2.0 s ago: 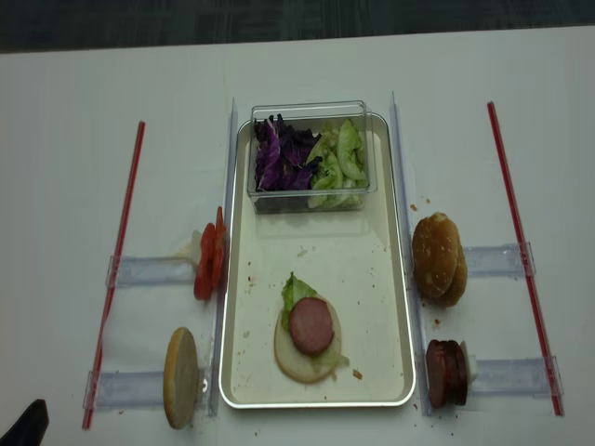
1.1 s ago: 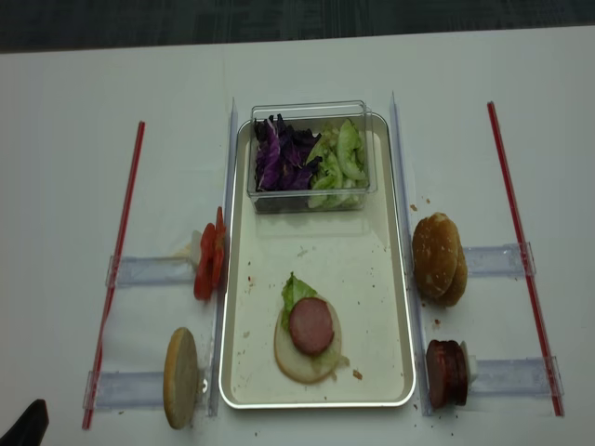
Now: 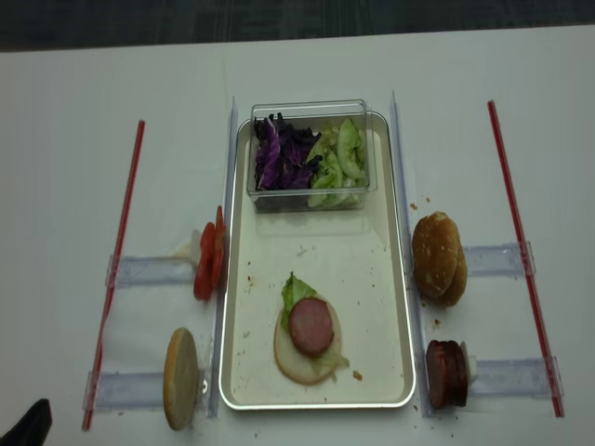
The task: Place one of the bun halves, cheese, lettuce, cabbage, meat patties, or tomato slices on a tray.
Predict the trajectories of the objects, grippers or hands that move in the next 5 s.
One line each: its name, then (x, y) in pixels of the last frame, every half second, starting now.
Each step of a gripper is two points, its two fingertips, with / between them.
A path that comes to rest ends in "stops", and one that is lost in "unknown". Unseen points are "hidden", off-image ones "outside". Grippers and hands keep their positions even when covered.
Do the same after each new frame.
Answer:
black robot gripper: (0, 397)/(46, 400) (12, 388)/(67, 394) (26, 358)/(77, 360) (41, 328)/(87, 327) (56, 297)/(97, 294) (70, 238)/(112, 237) (86, 190)/(128, 191) (103, 161)/(143, 161) (115, 140)/(153, 140) (125, 133)/(161, 132) (151, 136)/(187, 132)

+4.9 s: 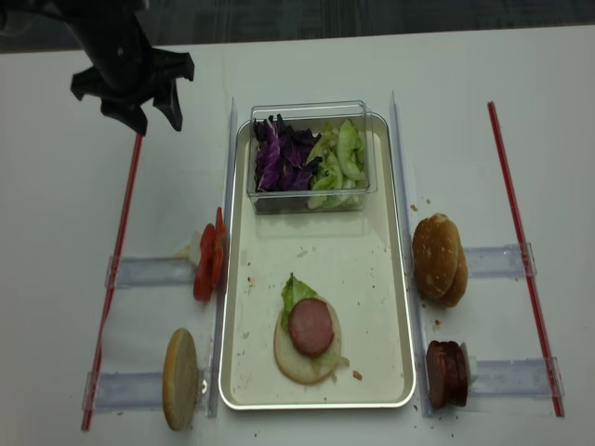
purple cabbage strip: (271, 157) (271, 157) (271, 157) (271, 157) (271, 157) (271, 157) (269, 160) (267, 161) (265, 157) (262, 149) (258, 135)
black robot gripper: (143, 135)/(178, 130) (193, 141)/(229, 141) (231, 145)/(266, 146) (247, 147)/(282, 149) (252, 153)/(283, 155) (259, 159)/(282, 163) (262, 168)/(279, 171) (263, 169)/(273, 171) (263, 163)/(269, 165) (260, 157)/(266, 158) (257, 144)/(263, 145)

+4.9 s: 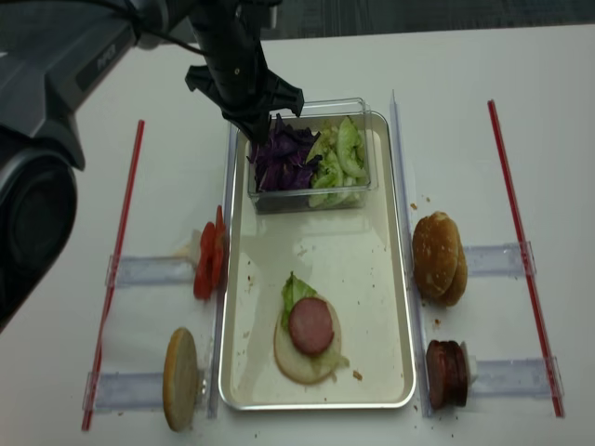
purple cabbage strip: (259, 136) (255, 134) (247, 141) (231, 202) (233, 255) (251, 280) (266, 283) (284, 293) (302, 303) (312, 315) (312, 322)
black robot gripper: (258, 144)/(264, 145) (255, 143)/(261, 143) (248, 151)/(254, 152) (227, 213)/(233, 214) (228, 267)/(235, 269) (245, 296)/(252, 298) (258, 299)/(264, 303) (276, 306)/(282, 310) (294, 313)/(299, 318) (305, 322)/(311, 326) (305, 326)/(312, 331)

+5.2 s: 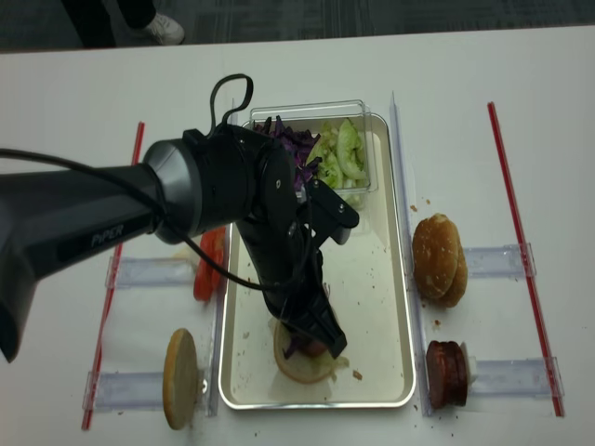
black robot gripper: (304, 326)/(312, 332) (295, 332)/(316, 351) (294, 321)/(317, 341) (290, 278)/(315, 298) (275, 238)/(301, 258) (228, 203)/(255, 218) (147, 172)/(177, 177) (86, 170)/(117, 171) (77, 179)/(109, 180) (49, 250)/(85, 252) (9, 348)/(48, 352)

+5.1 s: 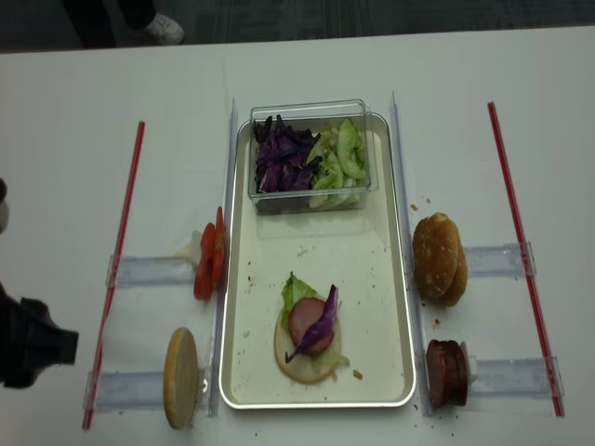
black robot gripper: (0, 372)/(39, 375) (1, 385)/(45, 389) (2, 391)/(54, 397) (0, 386)/(43, 392) (0, 393)/(32, 397) (0, 393)/(29, 396) stops

